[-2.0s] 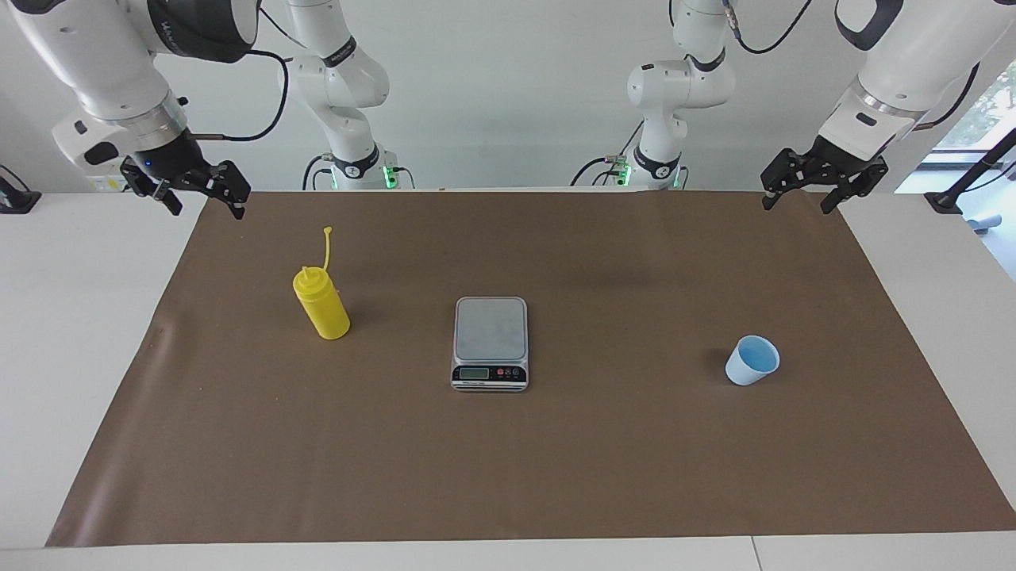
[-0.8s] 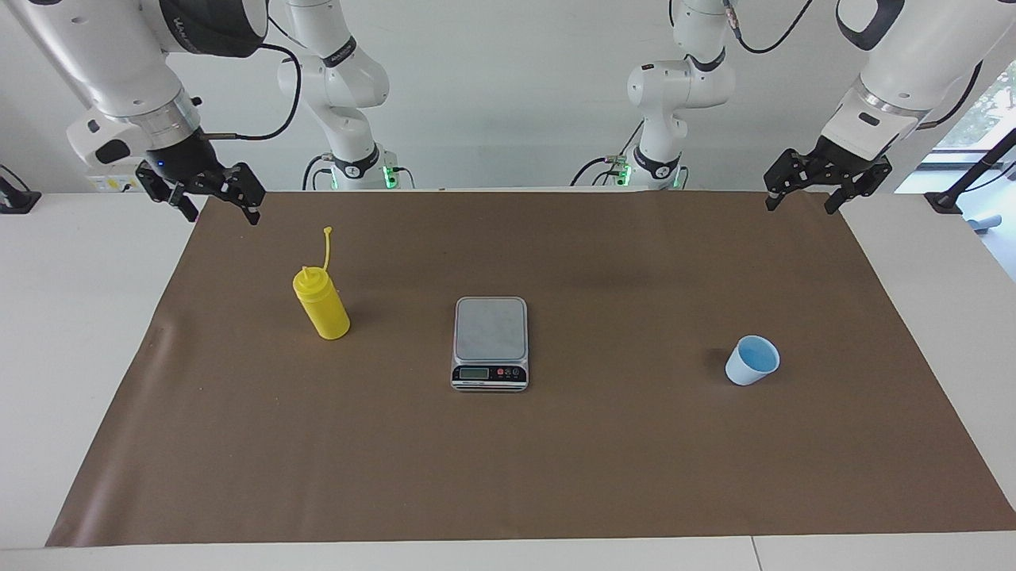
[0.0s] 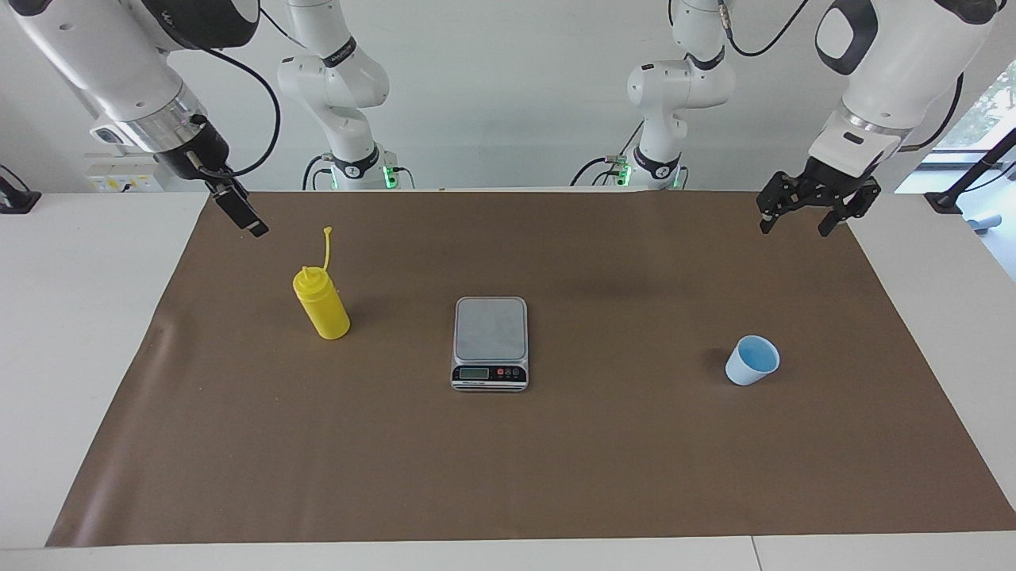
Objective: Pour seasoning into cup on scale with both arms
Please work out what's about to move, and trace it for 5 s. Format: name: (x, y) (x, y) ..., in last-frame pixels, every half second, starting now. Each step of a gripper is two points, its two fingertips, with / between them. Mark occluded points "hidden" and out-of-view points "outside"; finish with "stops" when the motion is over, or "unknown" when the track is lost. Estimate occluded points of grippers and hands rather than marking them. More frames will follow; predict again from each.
light blue cup: (752, 360) (752, 360) (752, 360) (752, 360) (752, 359) (728, 343) (628, 318) (560, 303) (496, 317) stops
robot's left gripper: (767, 236)/(821, 237) (750, 286)/(800, 289) (762, 335)/(810, 336) (765, 347)/(810, 345) (763, 355)/(784, 353) (755, 345)/(757, 345) (644, 315)/(645, 314) (556, 293)/(558, 293) (511, 315)/(513, 314) (505, 320)/(520, 316) (498, 299)/(541, 288)
robot's right gripper: (248, 196)/(259, 232) (246, 209)/(234, 253) (251, 237)/(233, 281) (255, 247)/(241, 287) (270, 269)/(258, 308) (286, 285)/(275, 322) (299, 287)/(289, 324) (313, 286)/(305, 322) (318, 286)/(312, 322) (323, 286)/(319, 322) (326, 287)/(321, 323)

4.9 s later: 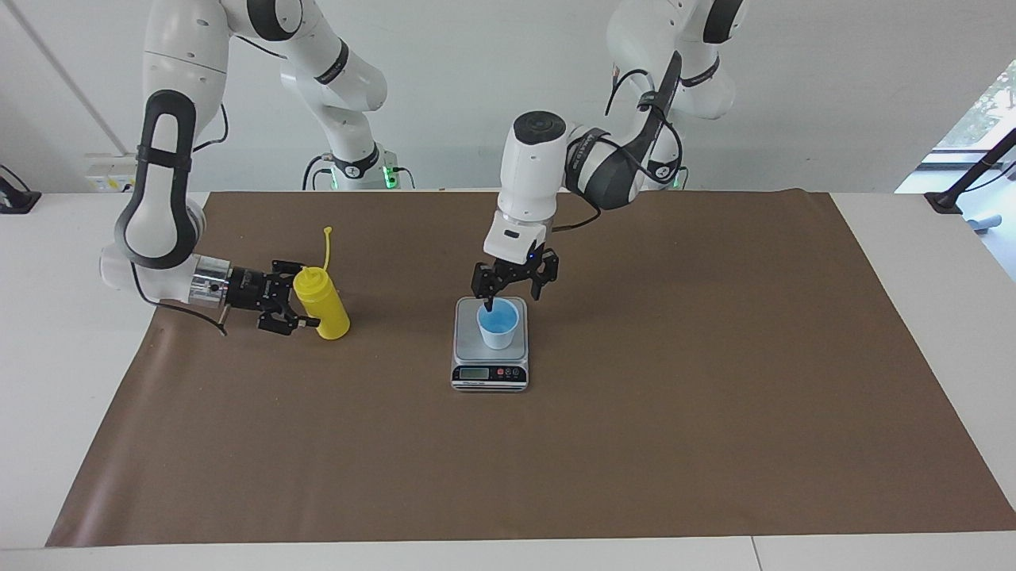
yellow squeeze bottle: (321, 301) (321, 301) (322, 301) (329, 305) (373, 298) (411, 298) (424, 300) (421, 303) (424, 311) (417, 314) (414, 318)
robot's left gripper: (492, 306)/(535, 295) (565, 301)/(610, 293) (676, 315)/(724, 309) (732, 274)/(785, 273) (765, 240)/(820, 242) (774, 223)/(829, 226) (772, 206)/(827, 210) stops
robot's right gripper: (325, 286)/(319, 322) (329, 290)/(324, 323) (331, 297)/(328, 317) (336, 303)/(333, 322) (374, 296)/(371, 317) (423, 294)/(422, 315) (424, 296)/(424, 316) (419, 295)/(420, 316) (420, 309)/(423, 330) (409, 307)/(412, 328) (407, 311)/(411, 332)

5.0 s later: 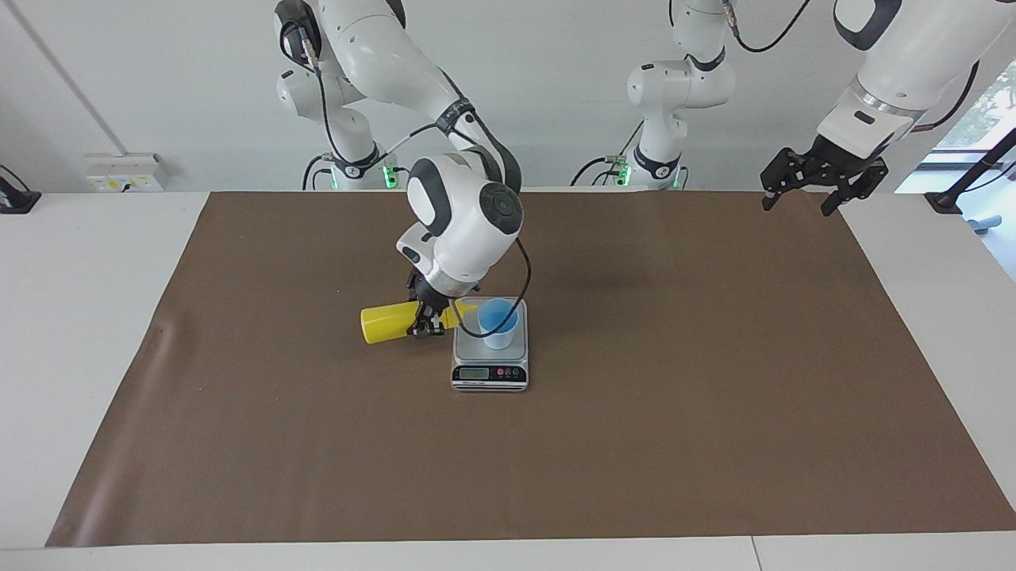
yellow squeeze bottle: (414, 319) (414, 320) (417, 320) (416, 317) (399, 308) (324, 285) (306, 278) (308, 281) (308, 295) stops
robot's right gripper: (407, 311)/(411, 332) (409, 314)/(410, 335) (411, 313)/(413, 334) (411, 307)/(412, 329) (375, 292)/(374, 315) (322, 278)/(320, 301) (309, 273)/(305, 293) (319, 278)/(313, 294) (320, 294)/(314, 311) stops

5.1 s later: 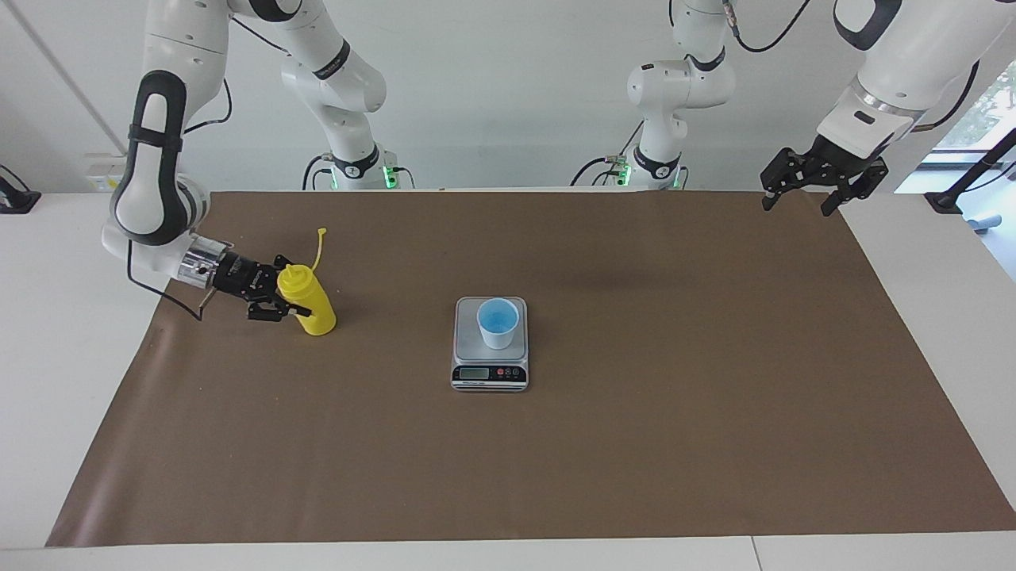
robot's right gripper: (318, 296)/(310, 314) (316, 287)/(301, 320) (311, 276)/(296, 312) (306, 257)/(292, 292) (290, 231)/(281, 266) (275, 212)/(266, 249) (256, 210)/(281, 227) (229, 203)/(270, 211) (242, 205)/(289, 208) (219, 205)/(270, 211) (221, 202)/(277, 209)

